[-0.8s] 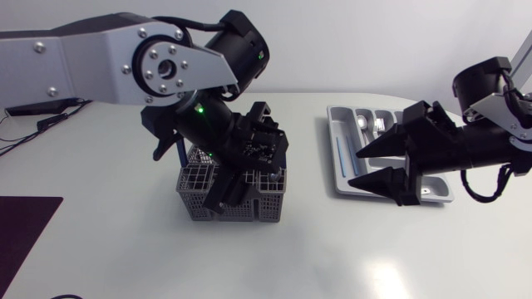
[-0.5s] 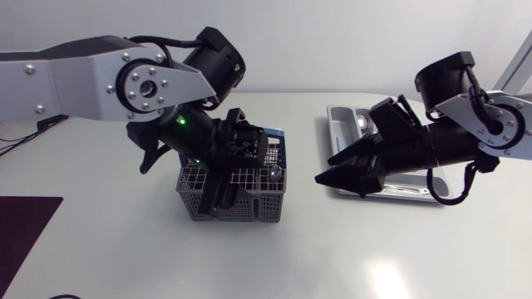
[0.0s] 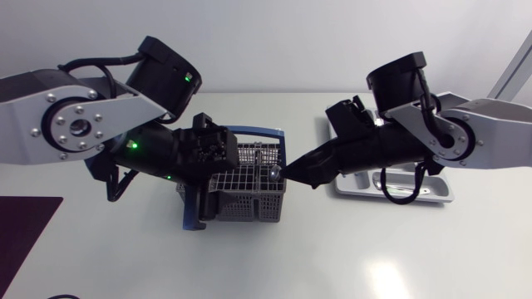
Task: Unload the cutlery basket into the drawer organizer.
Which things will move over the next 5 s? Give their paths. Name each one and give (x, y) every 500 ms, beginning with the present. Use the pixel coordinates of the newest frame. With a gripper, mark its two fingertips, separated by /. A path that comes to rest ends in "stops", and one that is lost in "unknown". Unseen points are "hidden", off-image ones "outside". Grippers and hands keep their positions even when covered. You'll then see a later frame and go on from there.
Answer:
small metal spoon: (272, 188) hidden hidden hidden hidden (274, 165) (277, 162) hidden hidden hidden (407, 184)
robot's left gripper: (237, 171)/(236, 212) (227, 165)/(235, 203) (224, 168)/(234, 204) (223, 175)/(233, 211) (222, 177)/(231, 213) (220, 174)/(230, 210) (219, 173)/(229, 209) (217, 176)/(228, 212) (212, 172)/(224, 210) (208, 173)/(220, 214) (195, 168)/(210, 208)
robot's right gripper: (278, 175)/(298, 165) (271, 178)/(289, 171) (263, 178)/(277, 172) (268, 176)/(272, 175) (264, 171)/(265, 171) (271, 152)/(271, 152) (275, 150)/(275, 150) (309, 127)/(309, 127) (394, 136)/(394, 136) (403, 170)/(403, 170) (387, 180)/(402, 176)

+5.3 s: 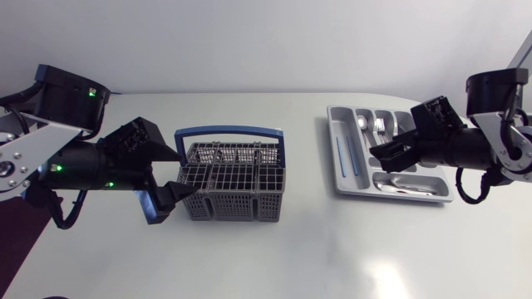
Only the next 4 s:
robot's left gripper: (182, 164)/(199, 201) (175, 169)/(188, 190) (183, 175)/(192, 189) (185, 175)/(194, 190) (182, 169)/(196, 190) (149, 143)/(174, 168) (108, 132)/(141, 153) (82, 139)/(121, 158) (66, 156)/(111, 169)
robot's right gripper: (368, 153)/(392, 142) (302, 167)/(305, 164) (272, 178)/(273, 178) (274, 171)/(274, 171) (277, 166)/(277, 166) (302, 142)/(327, 124) (385, 135)/(431, 118) (441, 144)/(502, 131) (450, 163)/(512, 154)

